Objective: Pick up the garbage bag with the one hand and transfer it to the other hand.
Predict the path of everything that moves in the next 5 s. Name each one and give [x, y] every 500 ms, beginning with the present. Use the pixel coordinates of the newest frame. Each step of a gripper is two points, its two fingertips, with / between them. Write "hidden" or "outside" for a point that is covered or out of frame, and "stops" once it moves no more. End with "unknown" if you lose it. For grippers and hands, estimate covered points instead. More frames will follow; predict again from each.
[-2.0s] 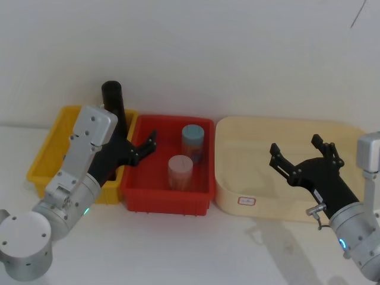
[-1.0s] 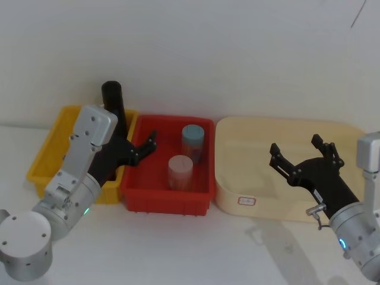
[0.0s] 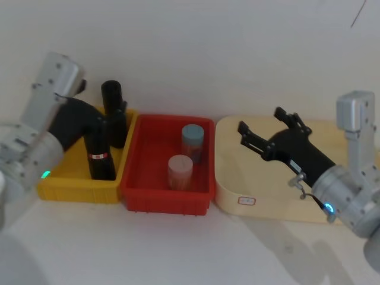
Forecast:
robot's left gripper: [89, 80]/[128, 103] [45, 81]/[85, 101] [55, 91]/[90, 110] [70, 103]/[102, 122] [85, 112]/[115, 131] [98, 119]/[123, 135] [107, 123]/[121, 132] [109, 125]/[121, 132] stops
robot's right gripper: [242, 123]/[277, 108] [198, 103]/[229, 86] [175, 102]/[204, 86] [165, 109]/[193, 94] [161, 115]/[189, 101] [163, 121]/[191, 107] [160, 138]/[186, 124] [157, 157]/[183, 141] [165, 161]/[191, 143] [169, 167]/[194, 149] [168, 170]/[192, 153]

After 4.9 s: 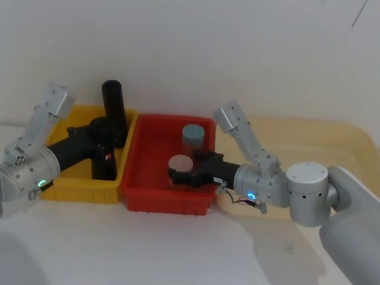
black garbage bag roll with red label: [103, 148] [103, 148] [107, 126] [127, 105] [171, 86] [215, 67] [235, 74] [246, 84] [259, 91] [278, 94] [279, 100]
toothpick jar with pink lid: [180, 172] [182, 170] [185, 156] [204, 140] [246, 123] [289, 106] [317, 156] [340, 182] [347, 185] [344, 184] [343, 183]
robot's left gripper: [110, 125]/[120, 132] [110, 125]/[120, 132] [110, 114]/[121, 121] [122, 59]/[134, 67] [168, 25]/[180, 33] [224, 36]/[235, 44] [251, 42]/[262, 50] [256, 52]/[266, 60] [272, 64]/[282, 71] [295, 64]/[305, 72] [295, 70]/[305, 79]
robot's right gripper: [168, 170]/[193, 152] [171, 168]/[188, 156] [171, 160]/[187, 148] [184, 125]/[203, 112] [230, 89]/[252, 78] [277, 97]/[301, 89] [301, 129]/[326, 124] [303, 140]/[337, 135] [289, 134]/[323, 125] [262, 130]/[293, 116] [257, 118]/[289, 104]

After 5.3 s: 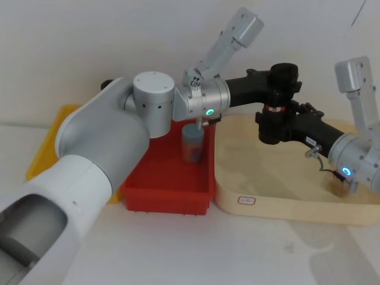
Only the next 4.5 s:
black garbage bag roll with red label: [277, 104] [267, 112] [266, 113] [264, 113] [263, 113] [263, 113] [277, 112] [289, 131] [292, 139] [299, 155]
robot's left gripper: [292, 76]/[302, 84] [289, 82]/[299, 91] [287, 85]/[297, 94] [284, 85]/[294, 94] [283, 85]/[293, 94] [283, 84]/[295, 95] [277, 79]/[300, 100] stops
robot's right gripper: [257, 113]/[288, 101] [241, 120]/[271, 107] [233, 121]/[263, 110] [235, 119]/[258, 111] [238, 117]/[254, 112] [238, 118]/[254, 113] [250, 116]/[266, 112] [281, 114]/[305, 111] [295, 113]/[328, 112] [301, 113]/[334, 112]

